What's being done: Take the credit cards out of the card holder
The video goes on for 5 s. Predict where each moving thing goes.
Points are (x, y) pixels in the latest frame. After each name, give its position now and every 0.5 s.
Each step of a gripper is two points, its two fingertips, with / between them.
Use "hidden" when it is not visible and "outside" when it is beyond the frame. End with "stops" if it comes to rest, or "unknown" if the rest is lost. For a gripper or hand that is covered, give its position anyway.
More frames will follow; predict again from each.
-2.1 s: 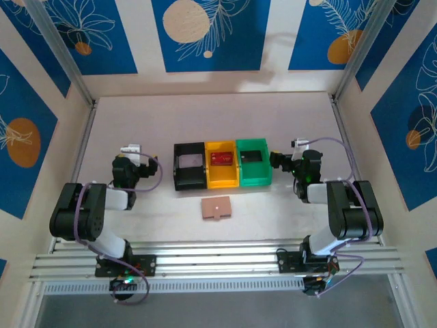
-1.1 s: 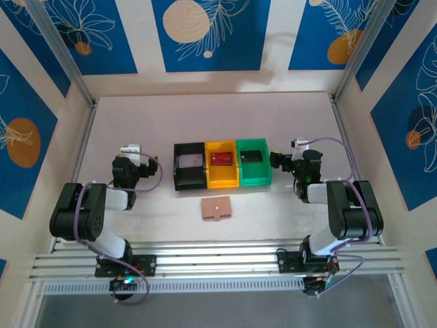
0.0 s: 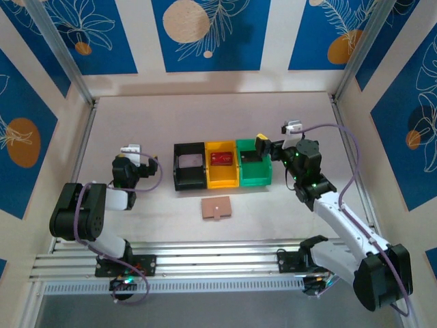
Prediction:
robot's left gripper: (129, 155)/(152, 156) (118, 141)/(143, 138) (134, 143)/(152, 136) (151, 155)/(171, 151) (152, 168)/(175, 164) (156, 179)/(179, 175) (156, 181)/(180, 178) (158, 183)/(182, 180) (161, 185)/(185, 182) (170, 189)/(193, 188) (172, 189)/(195, 188)
robot's right gripper: (261, 135)/(286, 131) (268, 137)/(287, 142) (249, 153)/(270, 156) (236, 171)/(259, 170) (233, 179)/(252, 177) (216, 203)/(232, 199) (211, 211)/(222, 208) (212, 211)/(222, 208) (216, 207)/(219, 206) (214, 205)/(215, 205) (213, 202)/(213, 201)

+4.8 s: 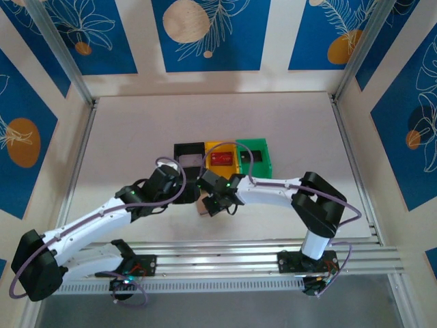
pink leather card holder: (210, 204) (210, 203) (211, 205) (212, 206) (213, 206) (216, 205) stops
robot's left gripper: (173, 190)/(196, 190) (169, 186)/(192, 183) (168, 186)/(190, 182) (167, 187)/(189, 183) (166, 189)/(188, 184) (167, 193)/(188, 187) (167, 196)/(189, 190) (171, 197)/(192, 192) (184, 197)/(205, 194) (187, 198)/(208, 194) (195, 196)/(214, 193)
robot's right gripper: (213, 204)/(213, 204) (211, 201)/(211, 201) (213, 204)/(214, 204) (222, 208)/(222, 207) (236, 203)/(236, 203) (243, 199)/(243, 199) (239, 194)/(239, 194) (231, 194)/(232, 194) (231, 195)/(236, 194) (227, 189)/(229, 189) (225, 198)/(225, 198)

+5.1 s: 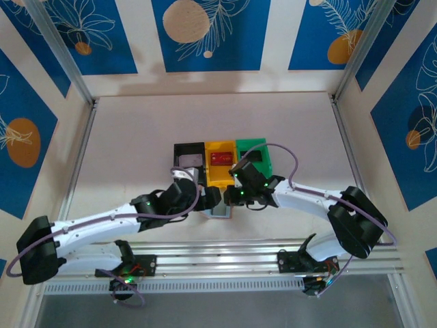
robot's left gripper: (199, 196)/(218, 193) (209, 198)/(223, 194) (211, 200)/(220, 197) (207, 203)/(215, 200) (206, 202)/(213, 199) (207, 203)/(212, 201) (208, 202)/(212, 200) (208, 202)/(210, 201) (208, 201)/(209, 201) stops

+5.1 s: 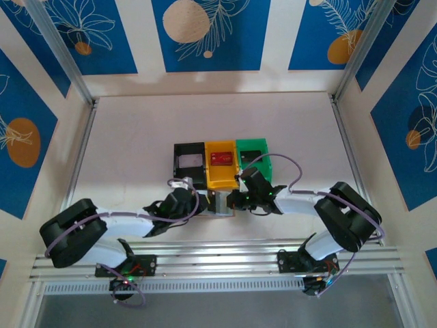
black credit card: (212, 202) (212, 199) (212, 194) (217, 193) (222, 193) (223, 197) (223, 203) (221, 213) (220, 215) (218, 214) (219, 206)
robot's left gripper: (207, 199)/(207, 199) (206, 196)/(206, 196) (205, 191)/(205, 191) (210, 190)/(210, 190) (214, 191)/(214, 191) (215, 193)/(216, 193) (196, 176)/(207, 178) (204, 192)/(214, 197) (212, 207)/(218, 209) (216, 210)/(216, 210) (216, 198)/(216, 198)
robot's right gripper: (227, 202)/(228, 202) (229, 201)/(230, 201) (226, 197)/(234, 197) (222, 200)/(227, 197) (223, 198)/(226, 195) (226, 197)/(226, 196) (227, 204)/(228, 204) (225, 214)/(225, 214) (223, 217)/(223, 217) (222, 219)/(222, 219) (232, 209)/(236, 203)

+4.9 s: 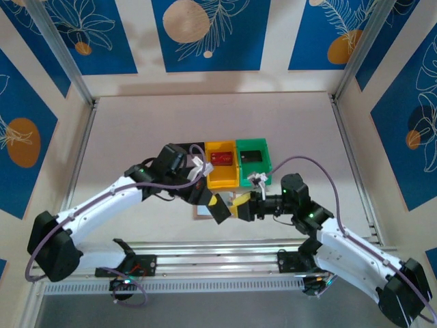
black credit card: (218, 208) (224, 194) (230, 195) (233, 191) (242, 176) (254, 162) (253, 156) (251, 155) stops
robot's left gripper: (215, 201)/(215, 201) (219, 189)/(219, 189) (224, 190)/(224, 190) (222, 191)/(226, 191) (192, 161)/(206, 161) (163, 166)/(186, 169) (152, 164)/(177, 168) stops
robot's right gripper: (230, 209)/(233, 203) (235, 208)/(239, 203) (236, 202)/(239, 199) (238, 198)/(238, 198) (248, 181)/(249, 181) (258, 166)/(259, 166) (256, 157)/(256, 158) (251, 156)/(251, 156) (249, 155)/(250, 155) stops

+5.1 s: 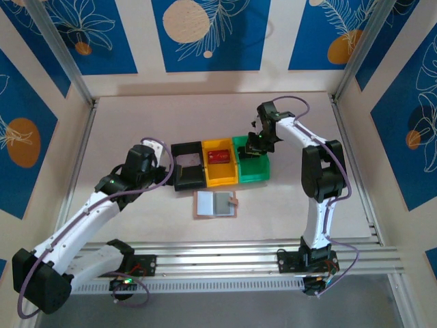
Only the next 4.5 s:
robot's left gripper: (151, 162)/(176, 167) (151, 162)/(176, 167) (151, 162)/(176, 167) (160, 165)/(183, 172) (179, 183)/(200, 184) (174, 202)/(197, 201) (171, 212)/(195, 211) (171, 214)/(195, 214) stops
robot's right gripper: (249, 152)/(253, 152) (249, 143)/(254, 144) (234, 159)/(240, 159) (228, 192)/(233, 192) (225, 200)/(229, 200) (223, 206)/(227, 207) stops

